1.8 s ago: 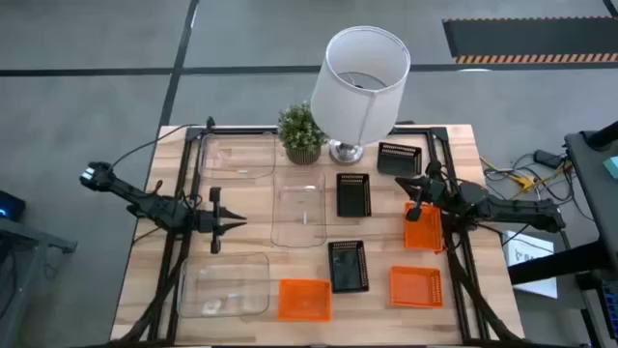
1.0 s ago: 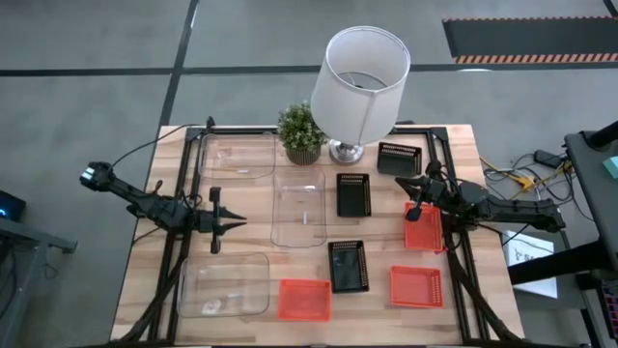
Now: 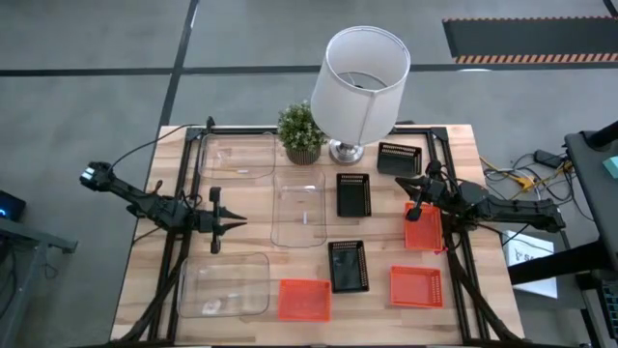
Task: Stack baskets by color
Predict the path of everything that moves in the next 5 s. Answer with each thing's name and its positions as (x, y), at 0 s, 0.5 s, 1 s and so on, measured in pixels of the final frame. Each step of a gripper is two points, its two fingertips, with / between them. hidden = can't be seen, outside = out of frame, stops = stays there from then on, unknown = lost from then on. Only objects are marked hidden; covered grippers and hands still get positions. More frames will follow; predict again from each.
robot's left gripper: (248, 221)/(248, 223) (248, 221)/(248, 223) (248, 221)/(248, 223) (244, 216)/(244, 218) (227, 202)/(226, 204) (220, 195)/(220, 198) (234, 192)/(233, 195) (279, 208)/(279, 210) (318, 229)/(318, 232) (322, 249)/(322, 252) (320, 244)/(320, 259)

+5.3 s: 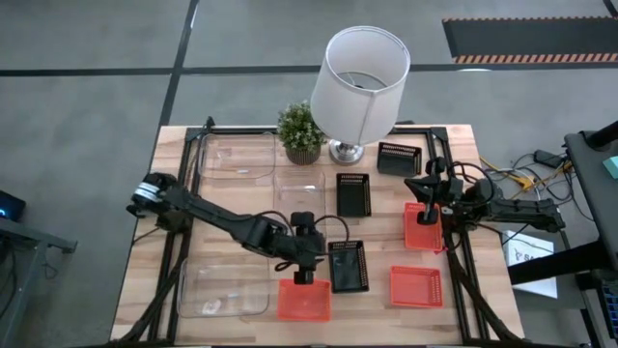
clear plastic bin: (299, 208) (299, 208) (299, 208) (300, 209) (300, 209) (301, 211) (298, 203) (276, 170) (234, 139) (221, 140) (225, 143)
robot's left gripper: (323, 242)/(323, 257) (326, 240)/(326, 255) (323, 240)/(325, 254) (319, 241)/(321, 253) (319, 248)/(319, 249) (320, 247)/(320, 247) (322, 238)/(322, 238) (299, 193)/(299, 193) (266, 145)/(266, 145) (259, 142)/(259, 142) (258, 142)/(258, 142)

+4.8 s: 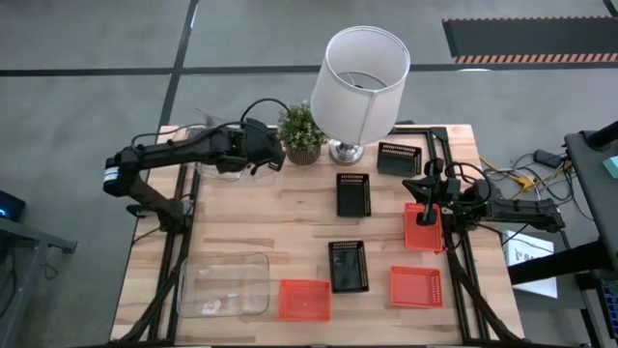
clear plastic bin: (223, 143) (228, 143) (236, 141) (239, 142) (242, 143) stops
robot's left gripper: (261, 142)/(261, 142) (262, 134)/(262, 134) (266, 129)/(266, 129) (273, 128)/(273, 128) (276, 127)/(276, 127) (278, 126)/(278, 126) (278, 127)/(278, 127) (274, 126)/(283, 127) (267, 124)/(277, 128) (246, 155)/(251, 166) (245, 160)/(249, 171)

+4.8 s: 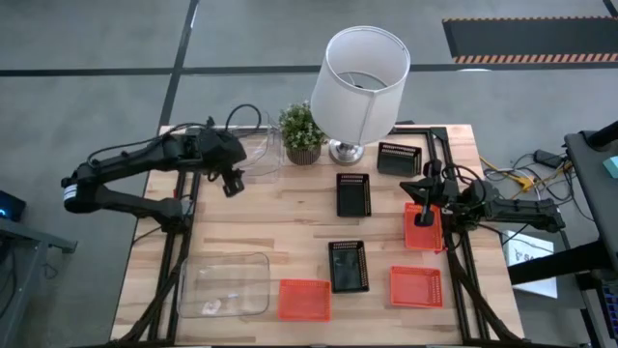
clear plastic bin: (241, 147) (241, 147) (240, 146) (236, 142) (233, 142) (232, 144) (230, 145) (224, 150) stops
robot's left gripper: (239, 159)/(244, 170) (247, 160)/(251, 171) (251, 165)/(251, 166) (250, 163)/(250, 163) (246, 155)/(246, 155) (248, 154)/(248, 154) (254, 151)/(254, 151) (249, 157)/(249, 157) (235, 166)/(235, 166) (238, 163)/(238, 163) (243, 161)/(243, 161)

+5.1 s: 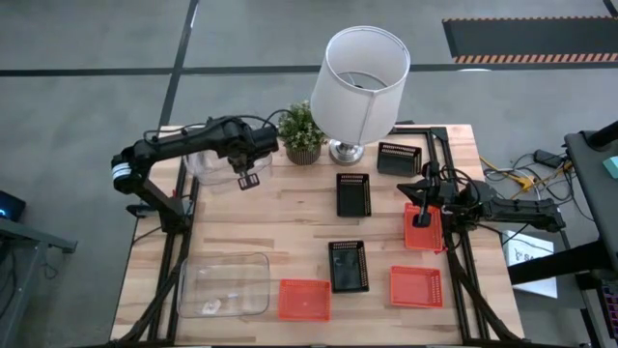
robot's left gripper: (242, 162)/(242, 162) (242, 166)/(242, 166) (242, 165)/(243, 168) (270, 165)/(273, 173) (313, 191)/(316, 202) (310, 199)/(313, 210) (309, 204)/(311, 214) (307, 198)/(310, 208) stops
robot's right gripper: (397, 187)/(397, 186) (397, 187)/(397, 187) (397, 187)/(397, 187) (395, 189)/(395, 189) (400, 192)/(400, 192) (391, 196)/(391, 196) (383, 197)/(383, 197) (382, 211)/(379, 201) (376, 204)/(370, 198) (368, 199)/(362, 194) (360, 199)/(360, 199)

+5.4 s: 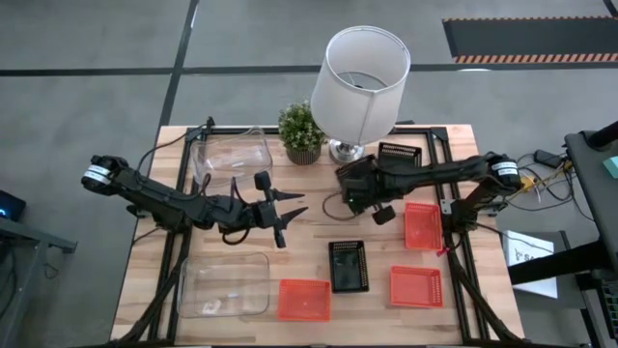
black basket: (363, 179) (384, 169) (406, 159) (402, 159) stops
robot's right gripper: (363, 192)/(363, 192) (387, 188)/(387, 188) (397, 172)/(397, 172) (395, 169)/(395, 169) (393, 167)/(394, 164) (393, 166)/(394, 162) (396, 170)/(397, 170) (377, 209)/(377, 209) (357, 240)/(356, 237) (350, 258)/(345, 247) (356, 254)/(349, 242)

